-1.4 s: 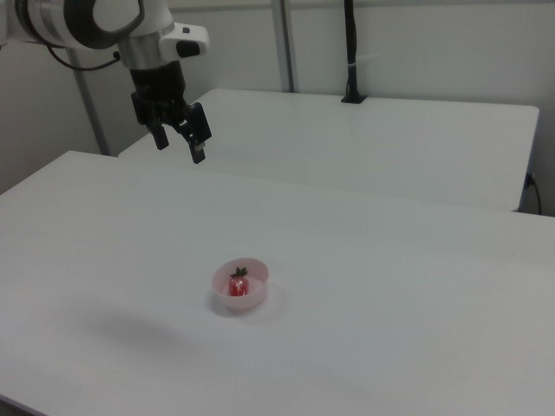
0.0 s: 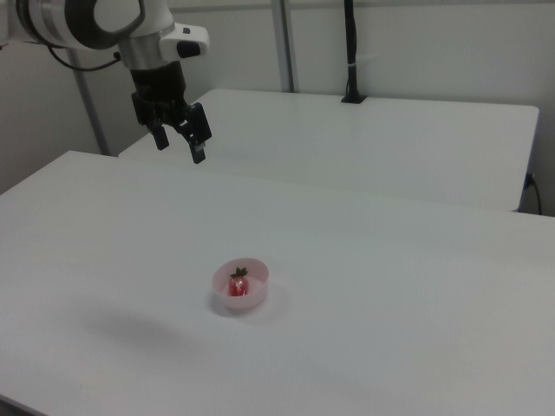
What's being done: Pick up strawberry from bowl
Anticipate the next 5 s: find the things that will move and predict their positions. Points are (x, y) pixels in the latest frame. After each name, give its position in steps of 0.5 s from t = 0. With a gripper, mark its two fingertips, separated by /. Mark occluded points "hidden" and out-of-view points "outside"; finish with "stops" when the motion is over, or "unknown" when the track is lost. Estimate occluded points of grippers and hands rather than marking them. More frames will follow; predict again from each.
red strawberry: (238, 284) (238, 284) (238, 284) (238, 284) (238, 284) (236, 283) (230, 281) (232, 282) (234, 283) (234, 282) (231, 273)
gripper: (200, 160)/(167, 148) (204, 163)/(168, 154) (240, 196)/(201, 192) (263, 249)/(226, 245) (264, 272)/(230, 270) (253, 283)/(223, 281) (250, 287)/(223, 285) (250, 277)/(229, 276) (249, 276)/(227, 275) (246, 292)/(228, 290) (243, 281)/(227, 279)

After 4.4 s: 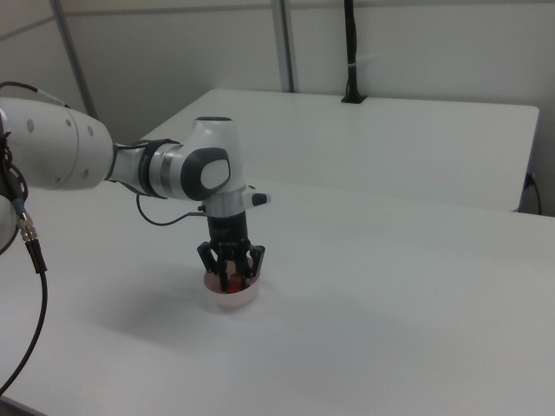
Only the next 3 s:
red strawberry: (234, 283) (232, 275) (254, 281) (298, 300) (341, 319) (358, 328) (358, 330)
gripper: (248, 292)/(227, 290) (243, 285)/(227, 282) (249, 259)/(234, 256) (298, 279)/(279, 275) (364, 317)/(344, 313) (375, 337)/(350, 333) (386, 307)/(342, 297)

